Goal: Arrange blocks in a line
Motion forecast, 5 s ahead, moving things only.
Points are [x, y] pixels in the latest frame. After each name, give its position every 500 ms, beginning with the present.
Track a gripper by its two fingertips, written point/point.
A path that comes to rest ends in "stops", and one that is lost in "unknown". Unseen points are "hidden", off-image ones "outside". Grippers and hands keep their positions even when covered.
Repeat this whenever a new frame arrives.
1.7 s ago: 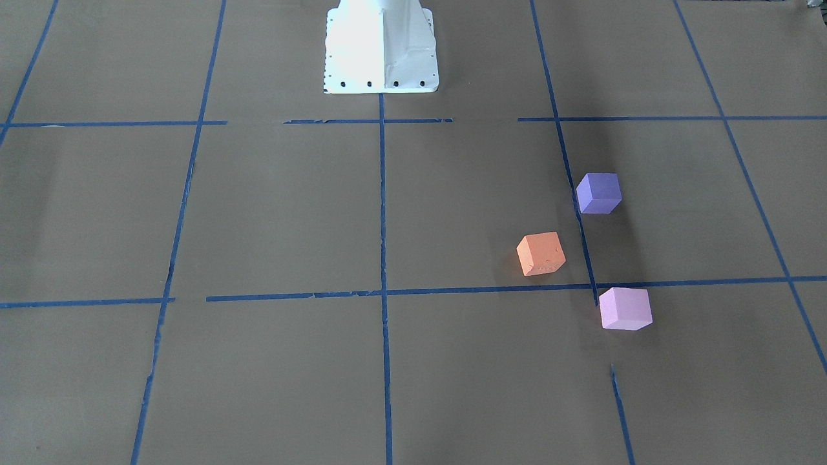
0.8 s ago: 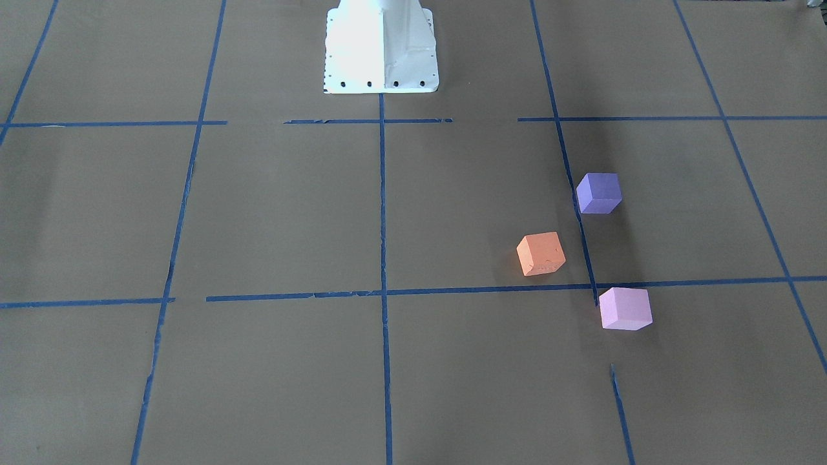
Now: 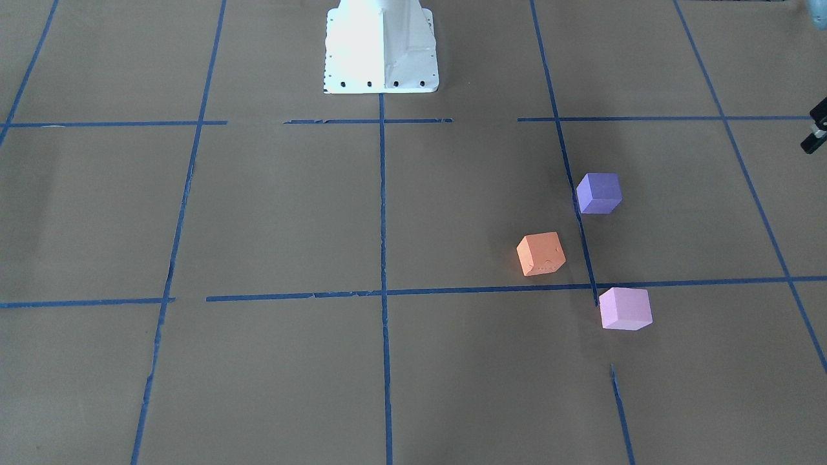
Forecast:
robot's left gripper: outside/[808, 152] [733, 173]/[682, 163] [645, 193]/[591, 187] [600, 216]/[550, 212] [576, 226]/[530, 224] [570, 231]/[526, 232] [568, 236]/[524, 238] [564, 240]/[521, 244] [563, 249]/[521, 252] [559, 252]/[517, 255] [554, 253]/[519, 256]

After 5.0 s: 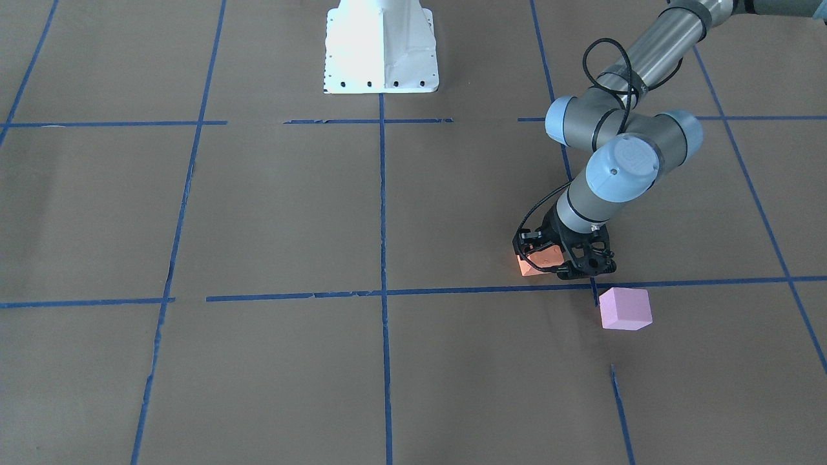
orange cube: [541, 253] [558, 245] [575, 238] [601, 240] [627, 242] [653, 244] [649, 247] [644, 250] [639, 249] [634, 248] [629, 246]
robot's left gripper: [553, 253]/[520, 256] [553, 250]/[527, 253] [590, 233]/[560, 234] [619, 219]/[587, 218] [658, 225]/[626, 223] [667, 243]/[637, 242] [666, 255]/[637, 254] [657, 253]/[629, 252] [649, 250]/[622, 248] [639, 249]/[613, 247] [642, 247]/[616, 246]

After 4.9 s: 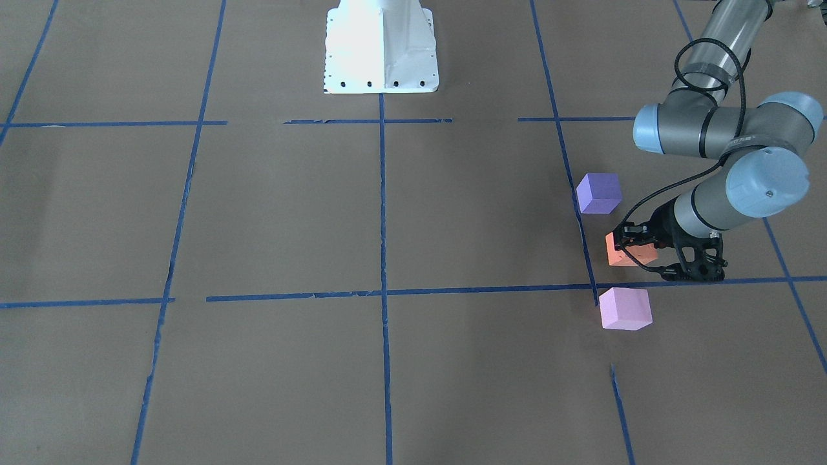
orange cube: [631, 247] [624, 244] [617, 241] [612, 239] stops
robot's left gripper: [641, 248]/[615, 246] [638, 246]/[613, 245] [626, 242]/[601, 240] [631, 240]/[591, 237] [631, 239]/[589, 236] [643, 236]/[598, 230] [756, 238]/[702, 227] outside outside outside outside

